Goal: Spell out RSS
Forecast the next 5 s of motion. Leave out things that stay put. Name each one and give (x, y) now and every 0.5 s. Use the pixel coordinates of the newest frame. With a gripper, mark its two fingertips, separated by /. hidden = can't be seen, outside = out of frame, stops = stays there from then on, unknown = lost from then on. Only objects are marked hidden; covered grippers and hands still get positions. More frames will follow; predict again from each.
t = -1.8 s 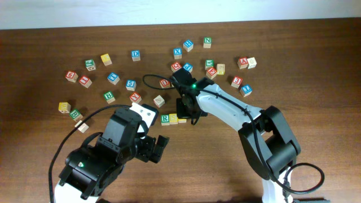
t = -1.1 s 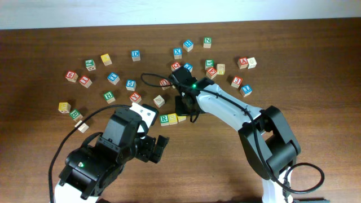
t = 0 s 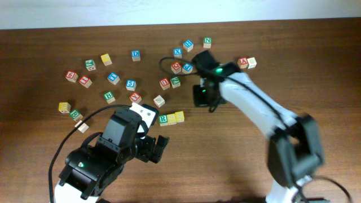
robot's left gripper: (136, 127)/(165, 139) (127, 116)/(128, 116) (146, 123)/(146, 123) (152, 124)/(152, 124) (156, 122)/(156, 122) (156, 121)/(156, 121) (158, 119)/(158, 119) (158, 121)/(158, 121) (123, 106)/(123, 106) (120, 112)/(120, 112) (120, 112)/(120, 112)
robot's right gripper: (203, 102)/(203, 102) (227, 107)/(227, 107) (239, 102)/(239, 102) (239, 103)/(239, 103) (240, 105)/(240, 105) (240, 105)/(240, 105) (240, 105)/(240, 105) (240, 106)/(240, 106) (194, 122)/(194, 122) (174, 135)/(174, 135) (174, 132)/(174, 132)

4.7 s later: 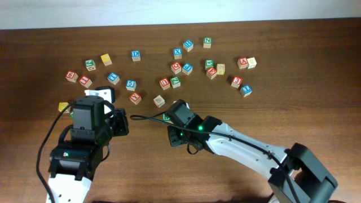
robot's left gripper: (120, 113)/(120, 113) (120, 112)/(120, 112) (120, 112)/(120, 112) (120, 112)/(120, 112) (120, 112)/(120, 112) (120, 116)/(120, 116) (112, 134)/(143, 136) (111, 137)/(141, 140) (105, 128)/(136, 134) (110, 126)/(140, 133) (110, 126)/(140, 133)
robot's right gripper: (175, 134)/(175, 134) (174, 130)/(174, 130) (174, 128)/(174, 128) (174, 127)/(174, 127) (173, 126)/(173, 126) (235, 125)/(235, 125) (262, 154)/(295, 153) stops

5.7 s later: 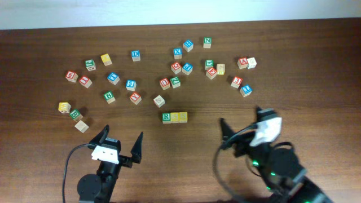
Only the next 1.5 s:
robot's right gripper: (222, 120)/(251, 111) (236, 120)/(263, 114) (237, 128)/(263, 122) (237, 128)/(264, 121)

